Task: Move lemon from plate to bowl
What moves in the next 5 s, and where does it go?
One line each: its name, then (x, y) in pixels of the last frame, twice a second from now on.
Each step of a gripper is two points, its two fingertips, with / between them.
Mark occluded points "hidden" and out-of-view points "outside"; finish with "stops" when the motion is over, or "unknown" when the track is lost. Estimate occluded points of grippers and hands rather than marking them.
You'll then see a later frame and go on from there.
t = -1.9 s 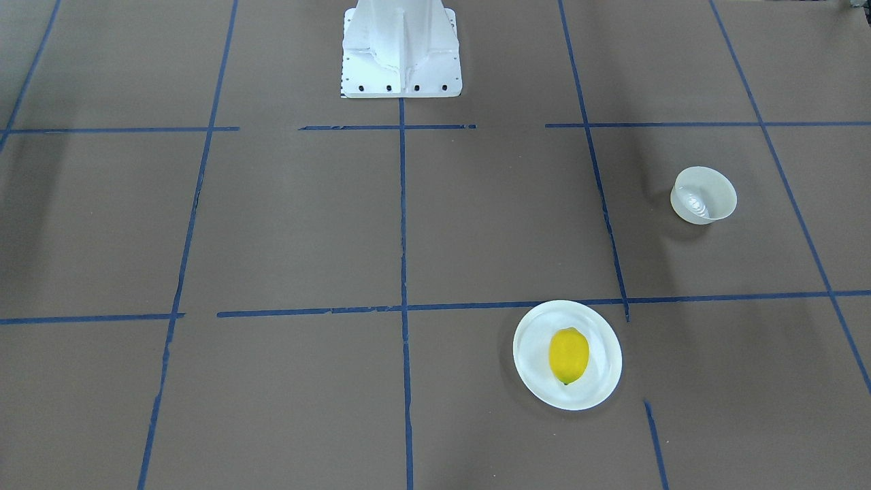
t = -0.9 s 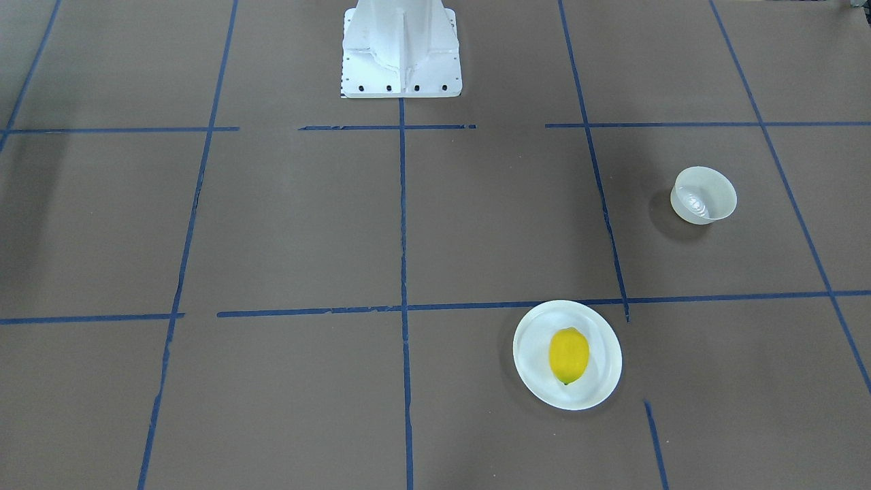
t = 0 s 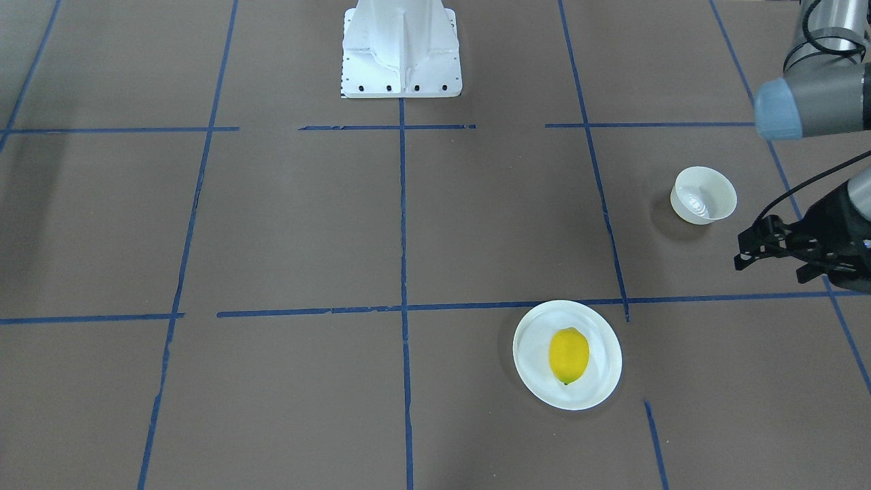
yellow lemon: (569, 355) (569, 355) (569, 355) (569, 355) (569, 355) (573, 353) (597, 343) (622, 330) (685, 248) (722, 216) (724, 201)
robot's left gripper: (797, 278)/(739, 265) (709, 310)/(652, 303) (634, 338)/(579, 335) (604, 349)/(552, 348) (594, 350)/(545, 350) (585, 349)/(538, 349) (588, 357)/(553, 357) (631, 322)/(595, 323) (689, 244)/(656, 245) (739, 207)/(707, 210) (723, 199)/(693, 202)

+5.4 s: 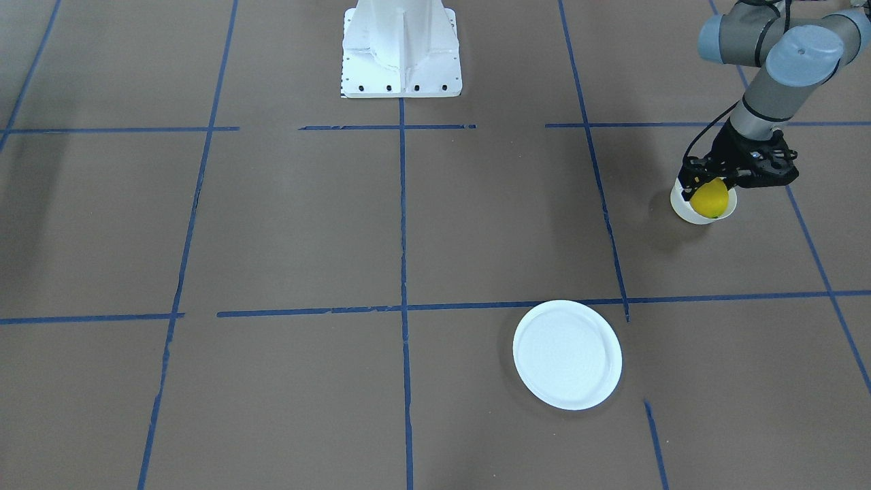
robot's left gripper: (715, 197)/(685, 199) (734, 186)/(689, 186) (746, 182)/(700, 176) (832, 186)/(779, 177) outside/(861, 160) outside outside outside outside stops

